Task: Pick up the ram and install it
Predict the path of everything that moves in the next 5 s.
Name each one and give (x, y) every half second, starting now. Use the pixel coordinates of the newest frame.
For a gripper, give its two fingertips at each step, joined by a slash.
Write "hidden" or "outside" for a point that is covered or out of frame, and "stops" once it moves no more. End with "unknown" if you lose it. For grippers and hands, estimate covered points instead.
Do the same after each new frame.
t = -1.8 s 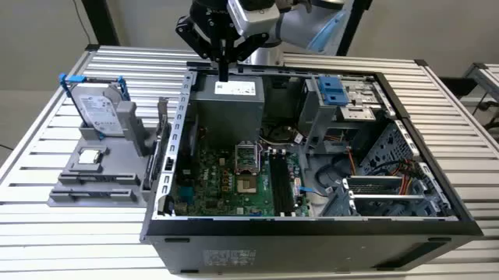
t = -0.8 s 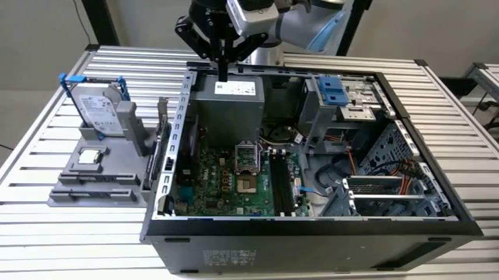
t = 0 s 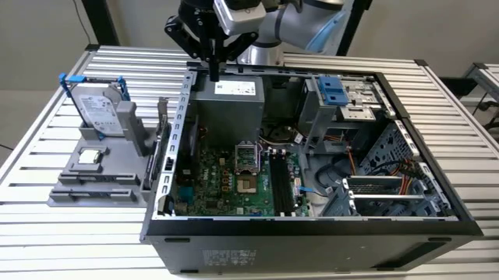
gripper: (217, 78)/(217, 78) (211, 78)/(211, 78) (206, 78)/(206, 78) (202, 77)/(202, 77) (198, 77)/(198, 77) (193, 77)/(193, 77) (188, 77)/(188, 77) (183, 77)/(183, 77) (177, 76)/(177, 76) (172, 76)/(172, 76) (166, 76)/(166, 76)

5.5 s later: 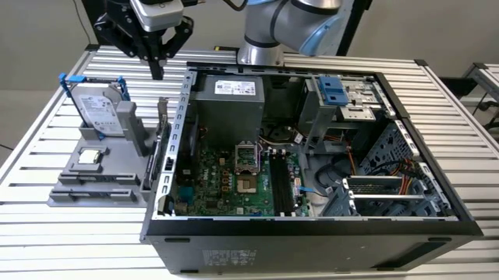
gripper: (160, 76)/(160, 76) (155, 76)/(155, 76) (149, 75)/(149, 75) (143, 75)/(143, 75) (137, 75)/(137, 75) (130, 75)/(130, 75) (124, 75)/(124, 75) (118, 74)/(118, 74) (112, 74)/(112, 74) (105, 74)/(105, 74) (100, 74)/(100, 74)

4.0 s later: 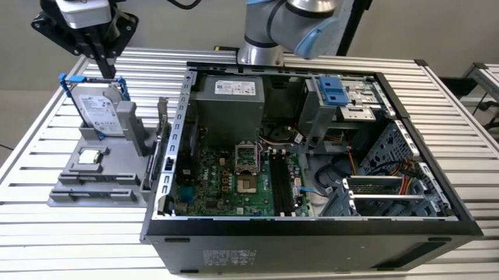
gripper: (112, 74)/(112, 74) (105, 74)/(105, 74) (100, 74)/(100, 74) (94, 73)/(94, 73) (89, 73)/(89, 73) (83, 73)/(83, 73) (79, 73)/(79, 73) (76, 73)/(76, 73) stops

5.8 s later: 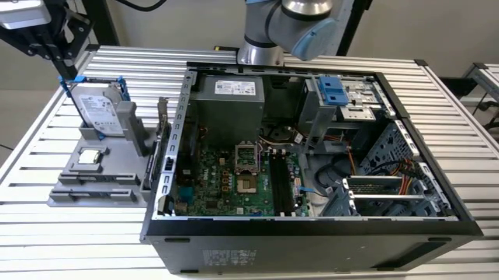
gripper: (72, 75)/(72, 75) (70, 77)/(70, 77) (68, 80)/(68, 80) (66, 82)/(66, 82) (64, 85)/(64, 85) (62, 88)/(62, 88) (60, 91)/(60, 91) (57, 95)/(57, 95) (55, 99)/(55, 99) (52, 102)/(52, 102) (50, 106)/(50, 106)

